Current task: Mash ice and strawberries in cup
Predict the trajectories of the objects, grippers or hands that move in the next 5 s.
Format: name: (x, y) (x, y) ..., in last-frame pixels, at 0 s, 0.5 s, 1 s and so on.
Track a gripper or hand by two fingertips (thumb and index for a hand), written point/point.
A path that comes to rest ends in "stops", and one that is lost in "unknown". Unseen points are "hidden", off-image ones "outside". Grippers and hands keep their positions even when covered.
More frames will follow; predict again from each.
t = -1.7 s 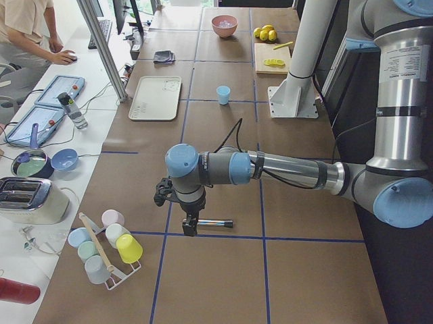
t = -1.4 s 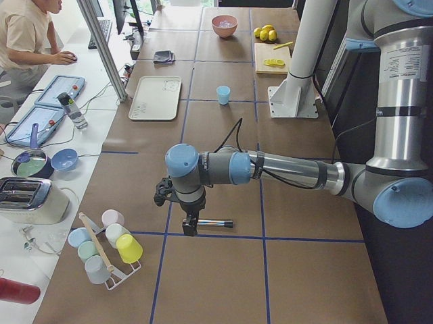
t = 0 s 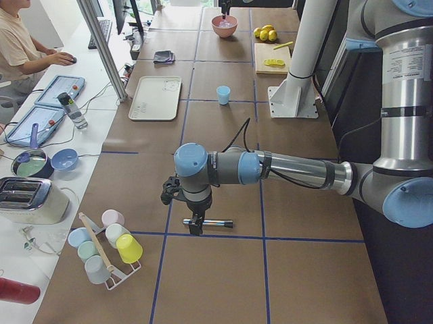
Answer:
hand on the right: (51, 54)/(58, 53) (65, 41)/(72, 39) (79, 28)/(85, 25) (83, 26)/(89, 23) (84, 27)/(90, 24) (85, 27)/(90, 25) (85, 27)/(90, 25) (85, 27)/(90, 25) (84, 28)/(90, 27) (83, 29)/(89, 28) (71, 21)/(74, 19)
robot's right gripper: (225, 21)/(229, 17) (226, 25)/(230, 21) (226, 27)/(231, 23) (226, 28)/(230, 24) (226, 28)/(230, 24) (227, 29)/(230, 25) (228, 29)/(229, 27) (226, 27)/(227, 25) (222, 29)/(224, 28) (220, 57)/(222, 56) (220, 84)/(222, 83)

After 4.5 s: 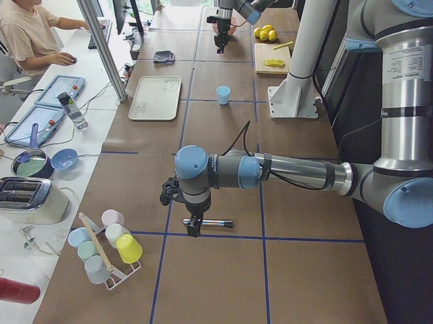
hand on the right: (84, 29)/(90, 29) (72, 21)/(75, 20) (60, 14)/(60, 11) (48, 6)/(46, 2) (47, 5)/(45, 1) (47, 5)/(45, 1) (64, 15)/(65, 12) (81, 25)/(85, 23) (85, 28)/(91, 26) stops
robot's right gripper: (220, 55)/(222, 54) (220, 83)/(222, 82) (222, 91)/(224, 90) (223, 92)/(228, 90) (221, 75)/(228, 72) (218, 48)/(223, 44) (220, 27)/(221, 21) (225, 21)/(225, 16) (227, 24)/(226, 19) stops

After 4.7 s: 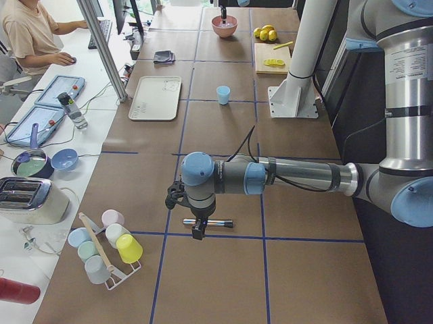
robot's right gripper: (225, 25)/(224, 20) (225, 25)/(223, 20) (224, 26)/(222, 21) (224, 26)/(222, 22) (223, 27)/(222, 23) (223, 27)/(222, 24) (224, 27)/(223, 24) (222, 26)/(222, 25) (219, 26)/(219, 25) (218, 43)/(219, 43) (225, 72)/(226, 71)

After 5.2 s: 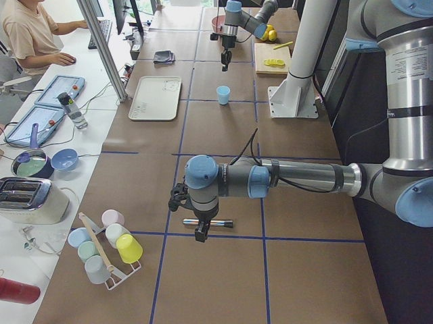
robot's right gripper: (225, 79)/(227, 79) (226, 88)/(227, 87) (224, 89)/(228, 87) (221, 77)/(226, 75) (220, 48)/(223, 45) (221, 27)/(222, 23) (224, 23)/(226, 18) (226, 24)/(228, 19) stops

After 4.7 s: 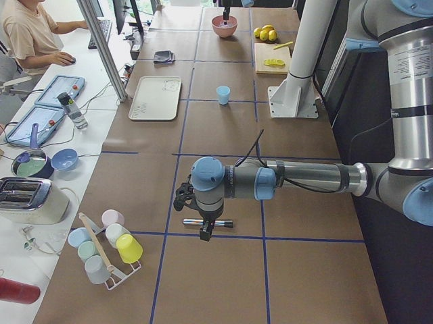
robot's left gripper: (209, 236)/(216, 212) (209, 236)/(216, 212) (209, 235)/(216, 212) (208, 235)/(216, 212) (208, 235)/(216, 211) (209, 235)/(216, 211) (209, 235)/(216, 211) (209, 234)/(216, 211) (208, 234)/(216, 211) (207, 218)/(213, 196) (209, 182)/(212, 163)
robot's right gripper: (227, 26)/(228, 22) (226, 26)/(228, 22) (226, 26)/(227, 24) (223, 21)/(223, 19) (218, 38)/(219, 37) (221, 78)/(223, 78) (221, 92)/(223, 91) (222, 92)/(224, 91) (221, 91)/(226, 89) (214, 64)/(220, 61) (209, 40)/(214, 36)

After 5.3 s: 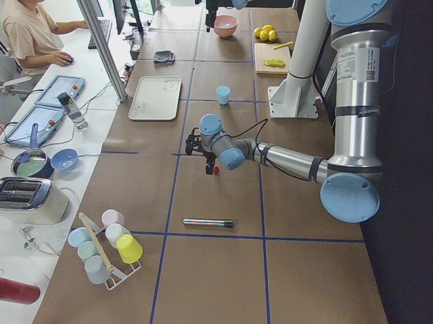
robot's left gripper: (211, 171)/(214, 155) (214, 174)/(215, 158) (214, 177)/(215, 162) (214, 176)/(215, 165) (214, 176)/(215, 167) (214, 162)/(215, 157) (218, 114)/(218, 109) (227, 85)/(227, 80) (227, 84)/(226, 80) (224, 86)/(224, 81) (222, 90)/(223, 79)

